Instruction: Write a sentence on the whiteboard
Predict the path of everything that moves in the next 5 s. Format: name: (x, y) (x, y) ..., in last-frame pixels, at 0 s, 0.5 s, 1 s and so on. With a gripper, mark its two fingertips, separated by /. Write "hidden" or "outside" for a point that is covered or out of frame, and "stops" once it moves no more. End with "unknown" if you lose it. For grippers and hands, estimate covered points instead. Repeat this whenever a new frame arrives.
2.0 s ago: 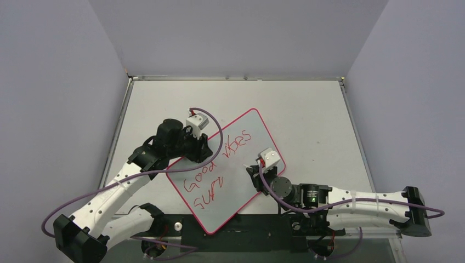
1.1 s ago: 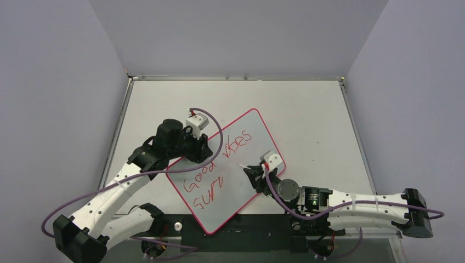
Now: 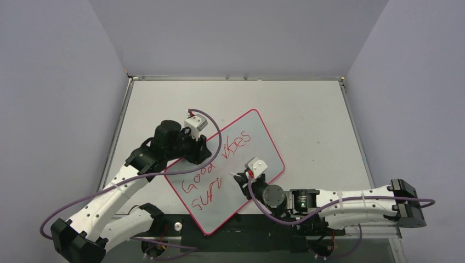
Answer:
white marker pen: (242, 179) (239, 182) (238, 183) (238, 183) (238, 186) (238, 187) (241, 186) (243, 179) (238, 179) (234, 188) (246, 182)
robot's right gripper: (235, 176)/(237, 174) (231, 180)/(233, 178) (231, 179)/(233, 178) (230, 181)/(232, 179) (230, 184)/(232, 182) (233, 185)/(235, 183) (237, 182)/(239, 180) (238, 174)/(241, 173) (230, 176)/(232, 175) (227, 187)/(229, 185) (240, 179)/(242, 177)

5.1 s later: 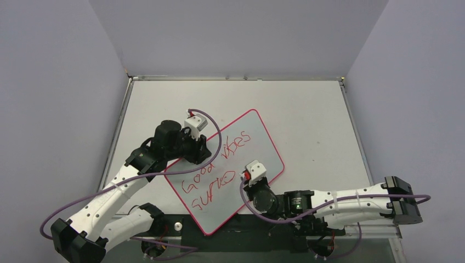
white marker pen: (248, 181) (250, 172) (250, 173) (250, 175) (250, 177) (250, 175) (249, 168) (247, 164) (249, 165) (253, 172) (255, 166)
robot's right gripper: (242, 177)/(245, 175) (243, 168)/(246, 166) (239, 167)/(241, 165) (242, 170)/(244, 169) (244, 173)/(247, 172) (245, 173)/(247, 171) (243, 164)/(246, 163) (243, 161)/(245, 159) (244, 163)/(246, 162) (248, 170)/(250, 169) (251, 164)/(254, 163)

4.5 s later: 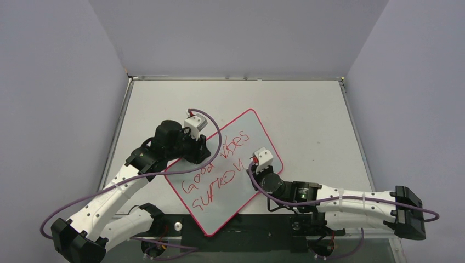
white marker pen: (254, 172) (256, 165) (255, 160) (253, 160) (254, 162) (254, 161) (254, 159) (255, 157) (257, 155) (260, 161) (262, 159)
robot's right gripper: (248, 170)/(250, 169) (251, 164)/(254, 162) (249, 156)/(252, 154) (245, 156)/(247, 155) (250, 163)/(252, 161) (254, 166)/(256, 165) (247, 160)/(250, 159) (249, 155)/(251, 154) (251, 154)/(253, 153) (254, 160)/(256, 159) (257, 160)/(260, 159)

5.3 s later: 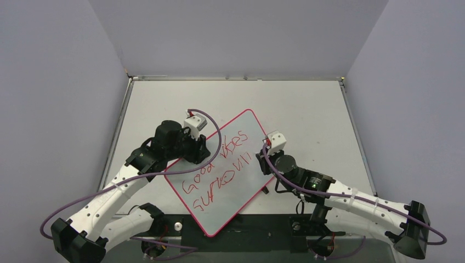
white marker pen: (264, 157) (268, 152) (265, 149) (263, 148) (262, 148) (259, 147) (261, 155) (264, 157) (264, 155) (262, 147) (259, 139)
robot's right gripper: (258, 154)/(260, 153) (262, 148)/(264, 148) (259, 146)/(261, 145) (259, 144)/(261, 144) (255, 144)/(257, 143) (252, 145)/(254, 144) (254, 152)/(256, 151) (256, 155)/(258, 154) (258, 153)/(260, 152) (254, 144)/(256, 143) (252, 136)/(254, 135)

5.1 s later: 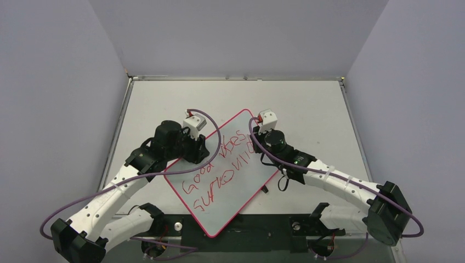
white marker pen: (259, 137) (261, 142) (265, 150) (269, 153) (273, 149) (278, 145) stops
robot's left gripper: (201, 147)/(208, 152) (201, 147)/(209, 152) (201, 147)/(208, 152) (201, 147)/(209, 152) (201, 147)/(209, 152) (198, 150)/(205, 155) (195, 155)/(202, 160) (193, 155)/(202, 161) (188, 151)/(198, 158) (183, 149)/(194, 154) (165, 138)/(180, 141)
robot's right gripper: (251, 135)/(254, 135) (254, 140)/(256, 139) (258, 147)/(260, 147) (264, 152)/(266, 152) (270, 141)/(272, 140) (272, 138)/(275, 138) stops

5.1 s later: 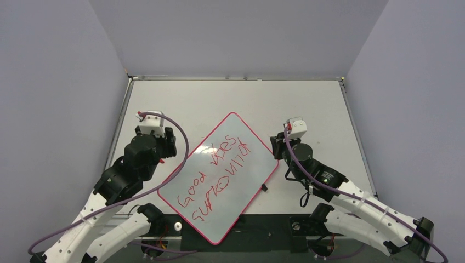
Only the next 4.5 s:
white marker pen: (278, 142) (278, 142) (276, 142) (278, 144) (279, 145) (280, 145) (280, 145) (274, 144) (254, 145) (228, 144)
red marker cap: (160, 160) (160, 160) (160, 160) (160, 160) (160, 160) (160, 160) (160, 160) (149, 151) (143, 138) (152, 128)
robot's left gripper: (159, 135)/(174, 136) (133, 132)/(148, 127) (124, 148)/(134, 140) (141, 158)/(151, 149) (152, 159)/(158, 152) (155, 162)/(159, 157) (156, 158)/(157, 156) (147, 152)/(149, 150) (132, 136)/(134, 134) (149, 125)/(150, 124)
robot's right gripper: (272, 138)/(274, 137) (270, 137)/(272, 136) (269, 137)/(271, 136) (270, 139)/(273, 139) (272, 140)/(274, 140) (272, 140)/(275, 139) (273, 140)/(275, 139) (268, 141)/(271, 140) (247, 138)/(249, 137) (218, 141)/(220, 139)

